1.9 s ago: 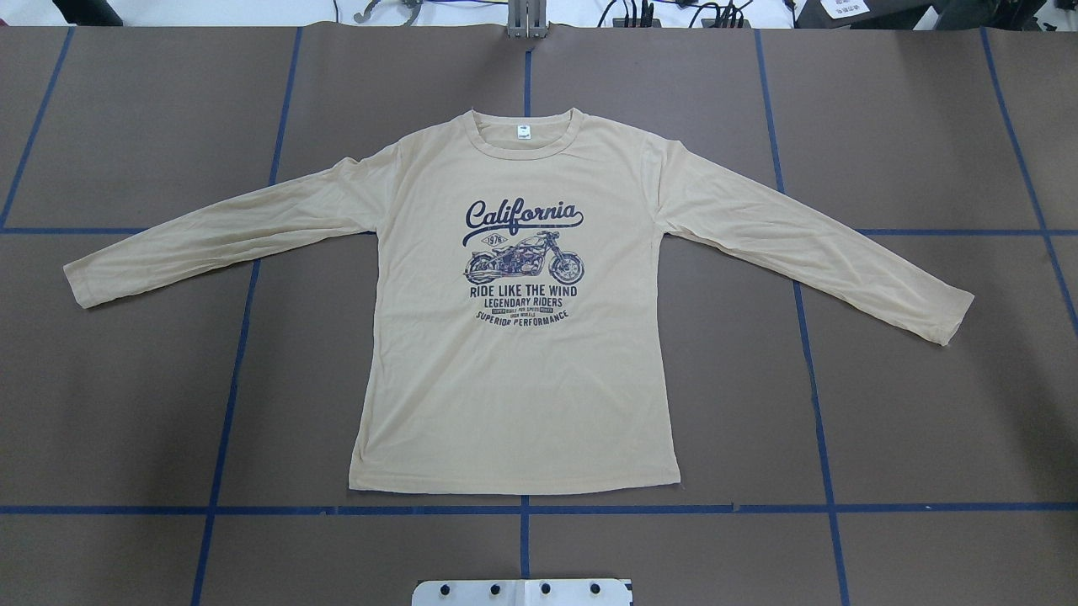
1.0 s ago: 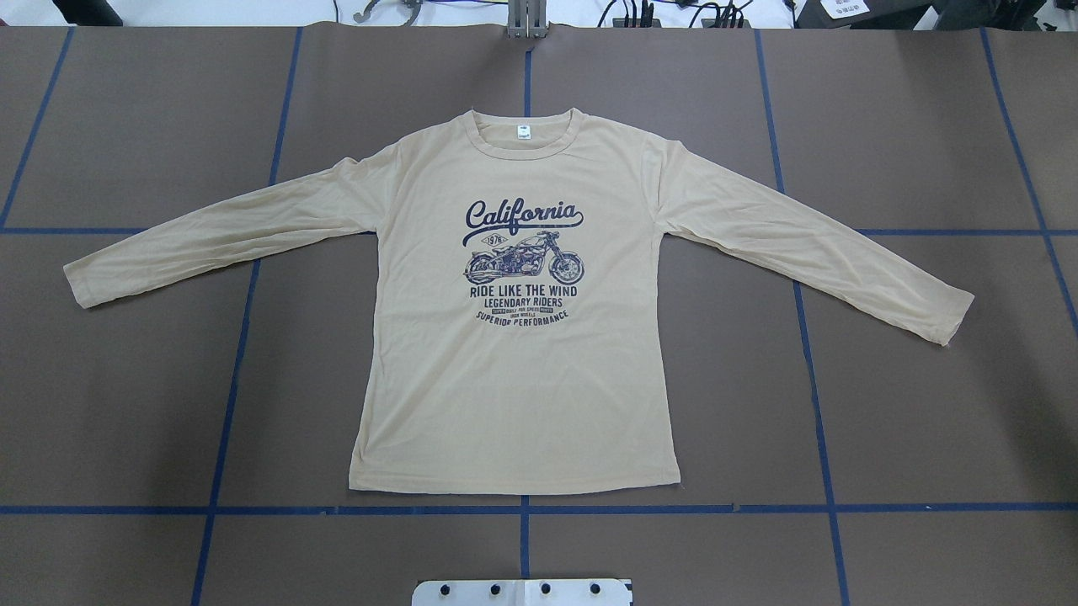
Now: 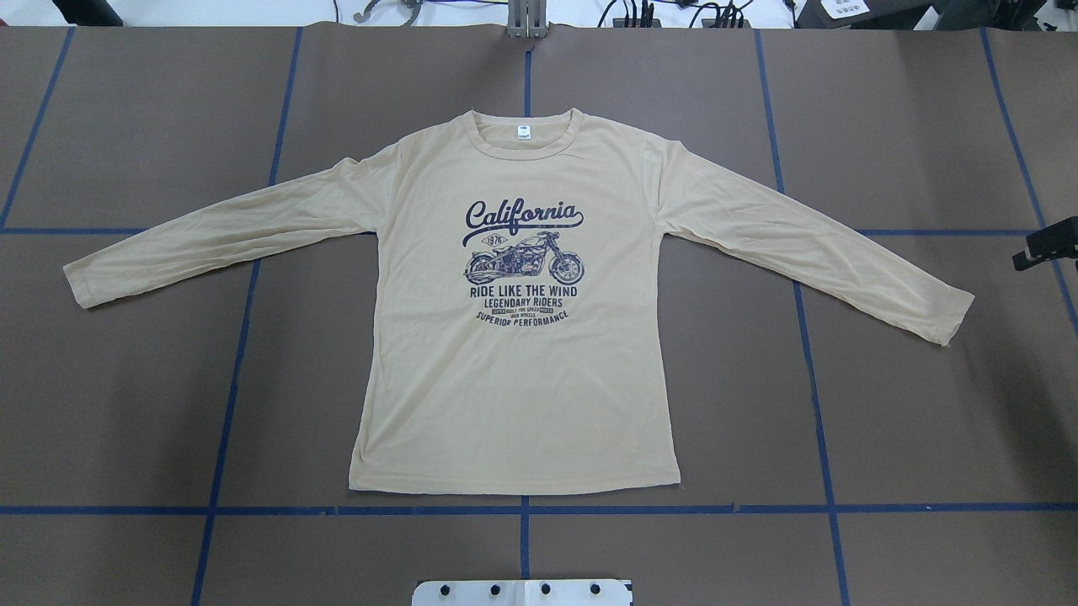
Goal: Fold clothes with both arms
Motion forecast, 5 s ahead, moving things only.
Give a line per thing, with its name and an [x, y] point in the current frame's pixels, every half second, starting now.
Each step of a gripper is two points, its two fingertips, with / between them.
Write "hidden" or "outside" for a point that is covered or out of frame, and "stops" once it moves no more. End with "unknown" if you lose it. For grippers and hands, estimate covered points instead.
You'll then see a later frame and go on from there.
cream long-sleeve shirt: [520, 293] [520, 293] [520, 293] [520, 293] [520, 293] [520, 293] [520, 293] [517, 293] [503, 291] [495, 292] [488, 297]
robot's right gripper: [1021, 264]/outside [978, 279]/[1031, 287] [966, 285]/[1017, 293] [958, 286]/[1006, 293] [951, 293]/[999, 299] [954, 298]/[986, 303] [955, 293]/[956, 293] [912, 230]/[913, 230] [731, 195]/[732, 195] [544, 142]/[545, 142] [433, 135]/[433, 136]

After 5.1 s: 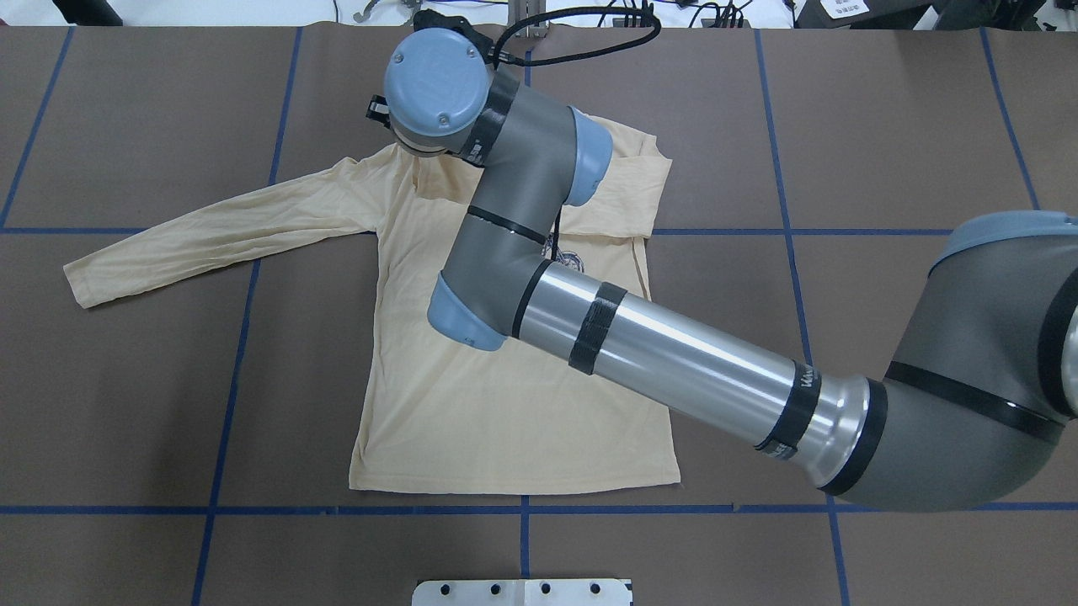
robot's left gripper: outside outside outside outside [25, 227]/[66, 234] [51, 253]/[85, 259] [59, 260]/[89, 265] [65, 264]/[90, 268] [75, 269]/[80, 270] [105, 240]/[106, 240] [258, 179]/[258, 178]
robot's right gripper: [421, 141]/[422, 141] [379, 160]/[380, 160] [344, 142]/[373, 154] [410, 127]/[474, 160] [637, 136]/[699, 159] [781, 138]/[841, 152] [821, 146]/[880, 157] [825, 149]/[883, 160] [825, 149]/[884, 160] [827, 149]/[886, 160] [839, 156]/[898, 166]

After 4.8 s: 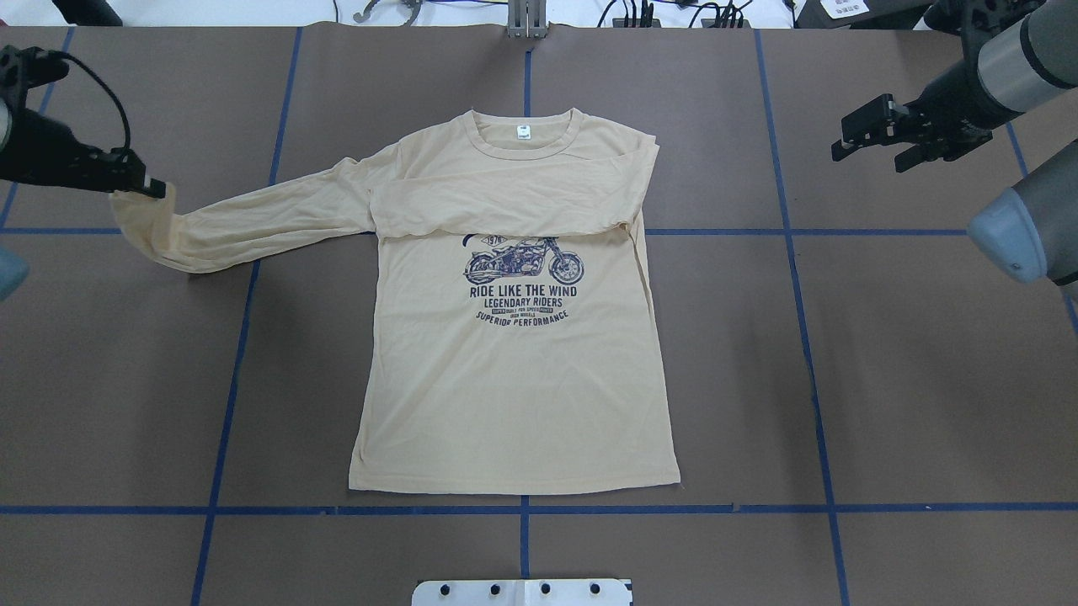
cream long-sleeve shirt: [490, 298] [502, 300] [513, 302] stops
robot's left gripper: [171, 195]/[172, 195] [410, 175]/[410, 175] [556, 164]/[557, 164] [610, 148]/[611, 147] [621, 149]/[621, 149] [623, 154]/[638, 143] [590, 164]/[646, 126] [498, 177]/[558, 148] [427, 175]/[487, 155] [415, 176]/[474, 158] [416, 178]/[475, 159]
robot's right gripper: [835, 155]/[894, 165] [844, 159]/[902, 169] [848, 163]/[907, 173] [849, 166]/[908, 175] [849, 167]/[908, 176] [849, 166]/[908, 176] [847, 169]/[906, 181] [769, 215]/[829, 238] [660, 321]/[714, 360] [637, 398]/[687, 439] [648, 427]/[698, 466]

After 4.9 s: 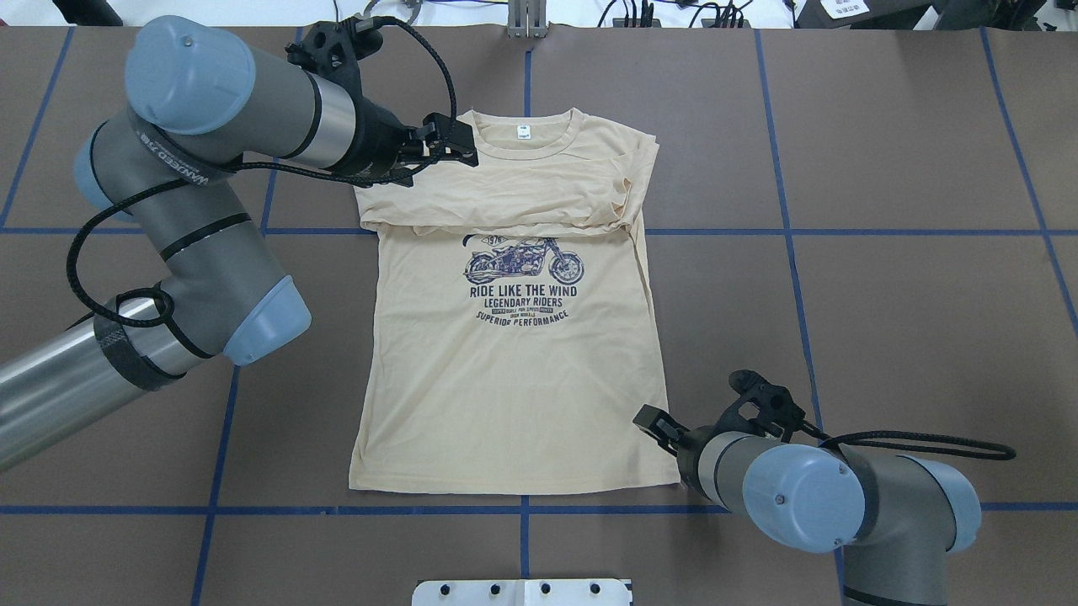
robot's left gripper: [415, 178]/[475, 159] [415, 178]/[475, 159] [415, 177]/[475, 158] [415, 178]/[475, 159] [411, 182]/[469, 159] [386, 279]/[445, 257] [343, 403]/[399, 388] [344, 439]/[389, 426] [349, 471]/[389, 459] [343, 480]/[383, 468] [348, 482]/[381, 472]
robot's right gripper: [648, 425]/[698, 464] [645, 442]/[695, 479] [647, 449]/[691, 481] [659, 460]/[673, 470] [665, 463]/[667, 465] [674, 465]/[676, 466] stops

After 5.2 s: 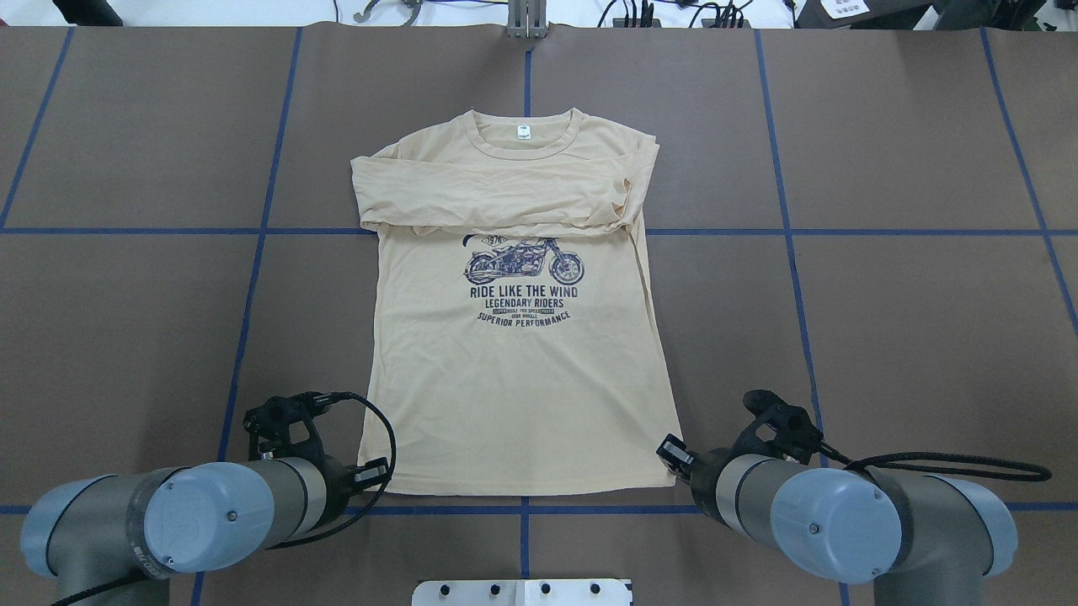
cream long-sleeve shirt: [515, 303] [515, 303] [518, 316] [526, 337] [527, 320] [524, 264] [524, 248] stops
robot's left gripper: [355, 481]/[376, 474] [368, 482]/[368, 482] [375, 500]/[375, 500] [367, 513]/[368, 513] [388, 404]/[389, 404] [362, 237]/[362, 237] [366, 189]/[366, 189] [376, 171]/[376, 171] [378, 170]/[378, 170] [369, 160]/[377, 157] [366, 138]/[380, 132]
robot's right gripper: [676, 466]/[678, 467] [676, 465]/[678, 466] [684, 472]/[685, 473] [704, 511]/[706, 512] [694, 425]/[696, 427] [691, 255]/[693, 256] [685, 186]/[687, 187] [671, 165]/[673, 166] [661, 157]/[671, 162] [639, 138]/[679, 162] [640, 175]/[679, 206]

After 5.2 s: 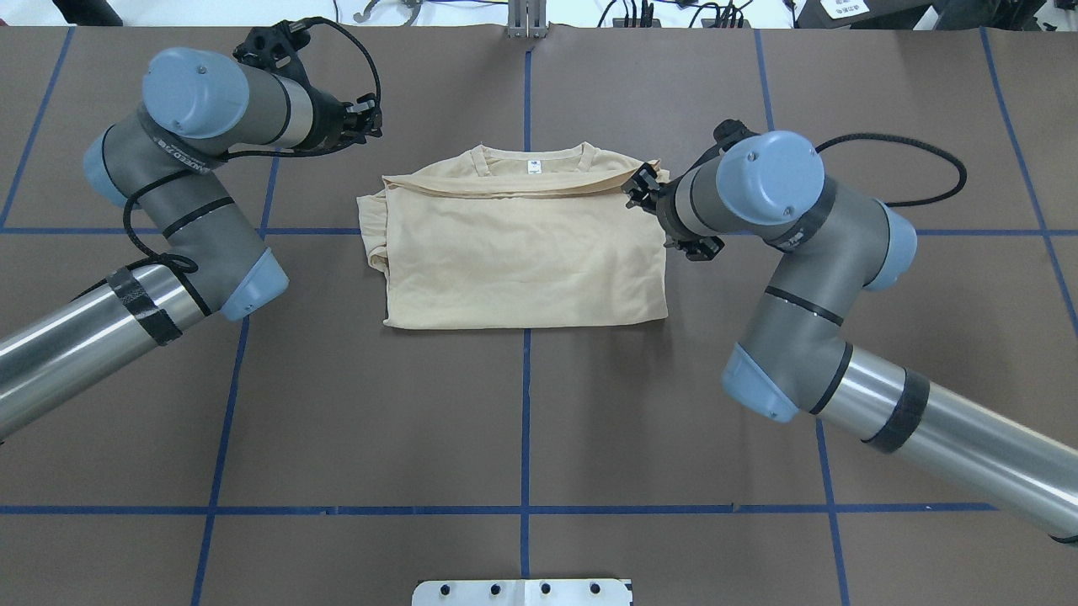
cream long-sleeve shirt: [522, 241] [522, 241] [522, 241] [522, 241] [535, 268] [563, 330] [592, 393] [603, 418] stops
robot's left gripper: [366, 137]/[380, 131] [364, 139]/[378, 132] [363, 138]/[377, 131] [362, 138]/[376, 131] [363, 137]/[376, 131] [369, 133]/[382, 127] [379, 136]/[392, 129] [378, 173]/[392, 165] [389, 278]/[409, 265] [413, 366]/[435, 353] [417, 384]/[440, 372]
robot's right gripper: [634, 203]/[669, 239] [640, 248]/[670, 285] [650, 280]/[679, 315] [647, 292]/[672, 321] [664, 310]/[665, 311] [671, 372]/[672, 373] [670, 542]/[671, 543] [657, 561]/[686, 584] [652, 354]/[702, 407] [684, 256]/[732, 303] [686, 252]/[735, 298]

